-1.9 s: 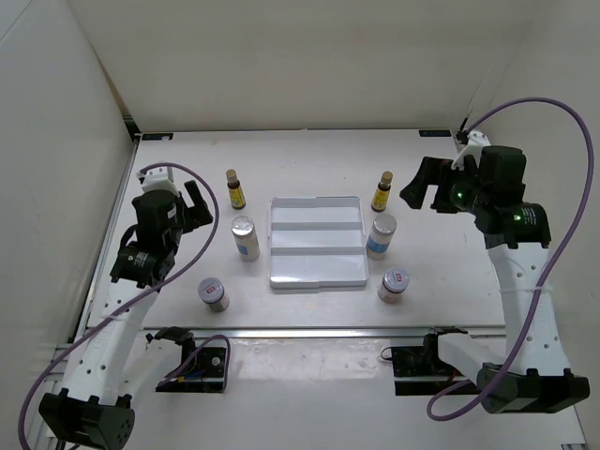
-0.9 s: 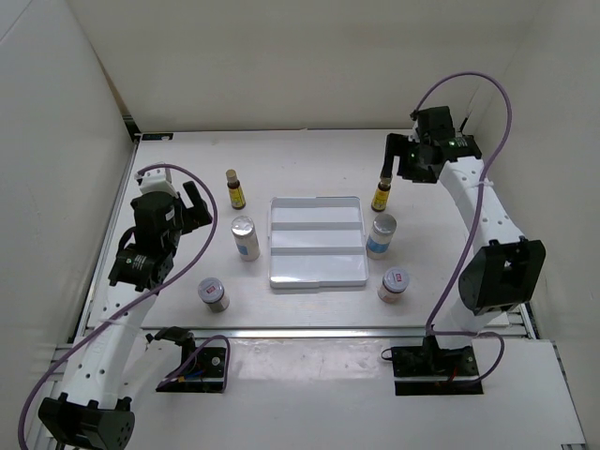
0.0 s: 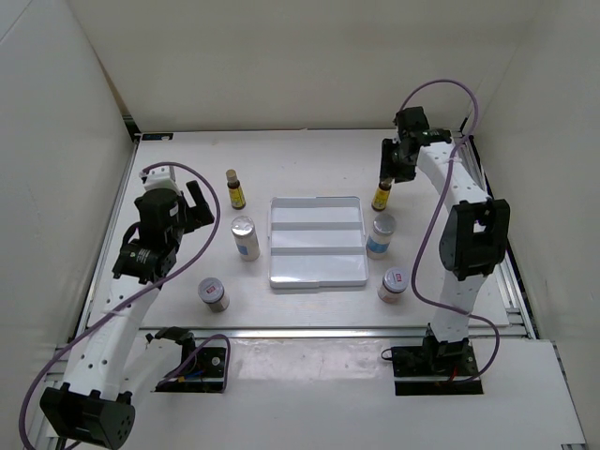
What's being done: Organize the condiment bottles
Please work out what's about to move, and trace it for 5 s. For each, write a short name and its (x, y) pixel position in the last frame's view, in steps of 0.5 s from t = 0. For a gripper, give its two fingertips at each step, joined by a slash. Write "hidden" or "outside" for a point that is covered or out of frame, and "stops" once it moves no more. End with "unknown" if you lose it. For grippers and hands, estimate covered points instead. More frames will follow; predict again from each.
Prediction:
small yellow-label bottle: (382, 191) (383, 191) (356, 178) (353, 205) stops
small yellow-label bottle: (235, 189) (235, 189) (235, 189) (235, 189) (235, 189) (235, 189) (235, 189) (235, 189) (235, 190) (235, 191) (228, 166)
robot's left gripper: (172, 213)/(206, 204) (173, 213)/(206, 204) (173, 213)/(206, 204) (173, 213)/(206, 204) (173, 213)/(206, 204) (179, 218)/(208, 210) (213, 174)/(238, 170) (218, 172)/(243, 169) (224, 172)/(243, 171) (228, 173)/(237, 172) (219, 147)/(230, 146)
robot's right gripper: (382, 179)/(396, 181) (383, 179)/(393, 179) (355, 169)/(365, 168) (348, 197)/(358, 195) (339, 201)/(364, 197) (362, 162)/(399, 159) (377, 202)/(414, 198) (385, 217)/(422, 212) (387, 222)/(424, 216) (388, 226)/(425, 220) (391, 233)/(428, 226)

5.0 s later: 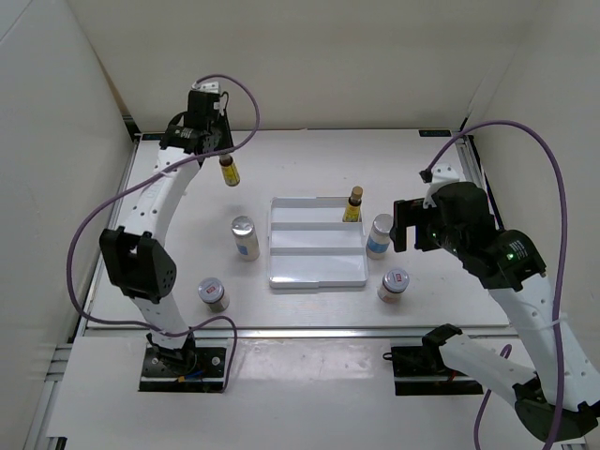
small yellow-label bottle: (228, 166) (276, 171) (288, 197) (284, 204) stops
tall blue-label shaker: (381, 236) (381, 236) (381, 236) (381, 236) (381, 236) (381, 236) (381, 236) (381, 236) (381, 236) (385, 235) (382, 220)
robot's left gripper: (219, 147)/(230, 146) (268, 148)/(278, 148) (283, 176)/(294, 177) (279, 184)/(289, 184) (269, 181)/(298, 182) (255, 160)/(288, 160) (191, 182)/(229, 177) (190, 214)/(226, 213) stops
robot's right gripper: (391, 233)/(428, 226) (393, 236)/(430, 229) (396, 243)/(433, 236) (396, 245)/(433, 238) (397, 244)/(434, 238) (400, 241)/(438, 248) (386, 240)/(423, 245) (372, 231)/(407, 234) (373, 230)/(394, 230) (376, 229)/(398, 229) (377, 217)/(400, 216)

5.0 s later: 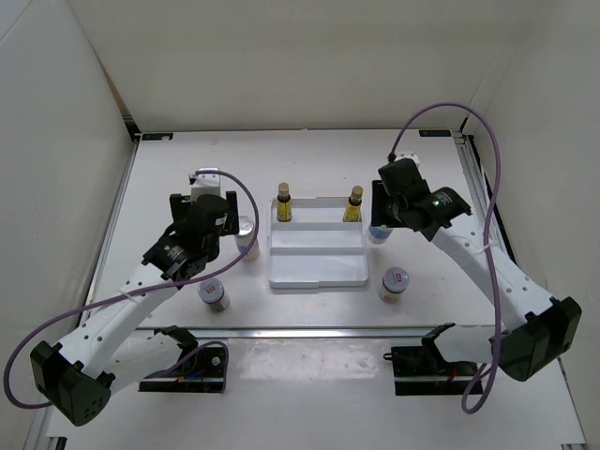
tall blue-label shaker: (382, 220) (361, 219) (354, 222) (352, 227) stops
robot's left gripper: (190, 213)/(226, 212) (190, 213)/(226, 212) (190, 213)/(226, 212) (191, 213)/(226, 212) (191, 214)/(226, 212) (192, 214)/(227, 213) (198, 215)/(233, 216) (217, 222)/(250, 227) (221, 224)/(253, 230) (221, 225)/(253, 231) (222, 221)/(253, 225)
robot's right gripper: (376, 217)/(400, 216) (354, 217)/(376, 213) (347, 221)/(368, 217) (343, 222)/(364, 218) (344, 223)/(365, 220) (339, 224)/(371, 219) (339, 212)/(375, 206) (352, 245)/(389, 235) (358, 245)/(394, 237) stops

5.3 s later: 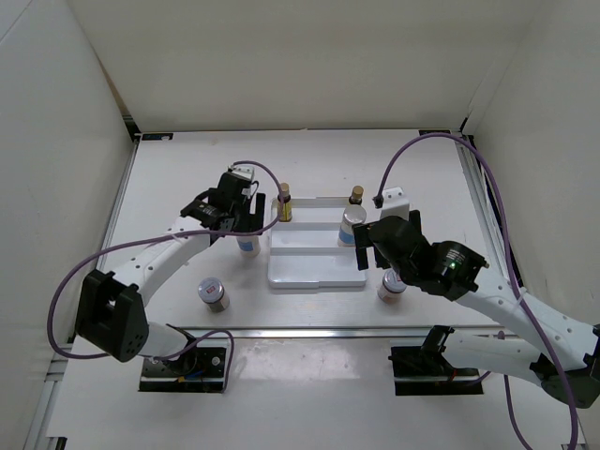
tall blue-label shaker: (247, 236) (250, 228) (260, 208) (276, 221) (282, 226) stops
robot's left gripper: (225, 222)/(256, 226) (233, 222)/(255, 225) (246, 201)/(270, 204) (263, 209)/(286, 213) (268, 214)/(289, 218) (268, 211)/(298, 216) (254, 192)/(288, 196) (200, 229)/(235, 231) (191, 235)/(227, 237) stops
robot's right gripper: (360, 248)/(397, 239) (360, 248)/(397, 239) (362, 250)/(399, 241) (365, 251)/(402, 243) (369, 254)/(405, 246) (376, 257)/(414, 252) (380, 266)/(418, 270) (386, 272)/(421, 281) (378, 277)/(411, 287) (375, 282)/(404, 291) (378, 285)/(401, 291)

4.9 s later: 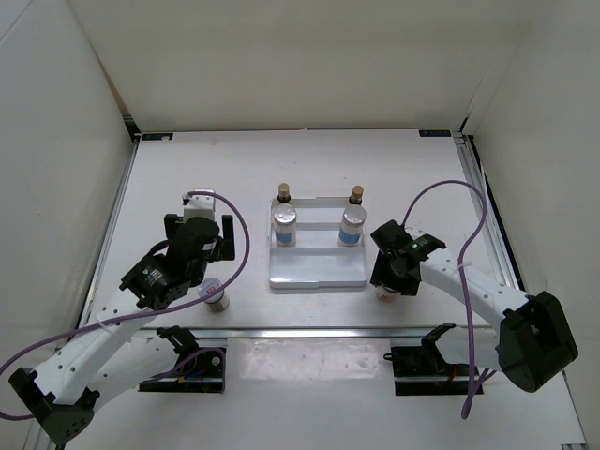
short spice jar: (391, 283) (396, 282) (384, 265) (362, 262) (354, 263) stops
robot's left gripper: (190, 235)/(226, 236) (190, 235)/(226, 236) (190, 235)/(226, 236) (190, 235)/(226, 236) (190, 235)/(226, 236) (190, 235)/(226, 236) (192, 237)/(227, 238) (200, 256)/(234, 252) (203, 264)/(237, 259) (206, 268)/(239, 263) (200, 280)/(232, 268)
robot's right gripper: (378, 285)/(401, 291) (383, 284)/(407, 291) (372, 268)/(397, 271) (349, 270)/(373, 268) (341, 267)/(365, 265) (341, 270)/(364, 269) (335, 259)/(369, 257) (344, 255)/(380, 254) (353, 261)/(389, 261) (355, 264)/(391, 263) (356, 265)/(392, 264)

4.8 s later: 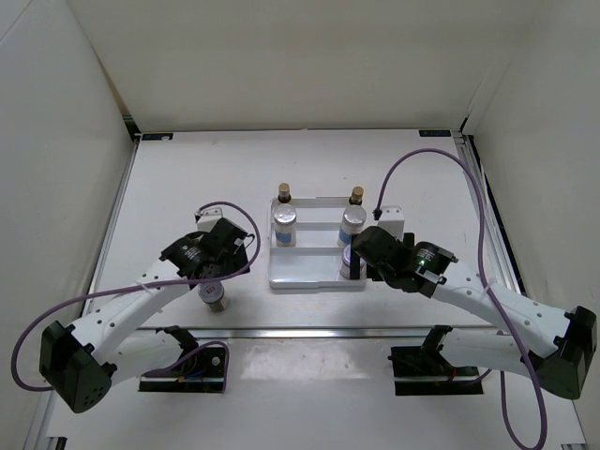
short spice jar: (214, 294) (214, 294) (214, 294) (215, 294) (217, 289) (228, 275) (259, 263) (281, 264) (286, 265) stops
robot's left gripper: (206, 273)/(239, 266) (195, 288)/(226, 273) (193, 294)/(223, 277) (198, 291)/(219, 279) (198, 291)/(220, 279) (204, 272)/(227, 260) (253, 253)/(278, 249) (268, 248)/(292, 246) (272, 257)/(296, 253) (270, 257)/(302, 253) (259, 235)/(294, 231)
robot's right gripper: (356, 265)/(392, 264) (356, 265)/(392, 265) (357, 267)/(393, 267) (358, 268)/(393, 268) (358, 268)/(394, 268) (358, 268)/(394, 268) (361, 270)/(396, 270) (371, 270)/(407, 271) stops

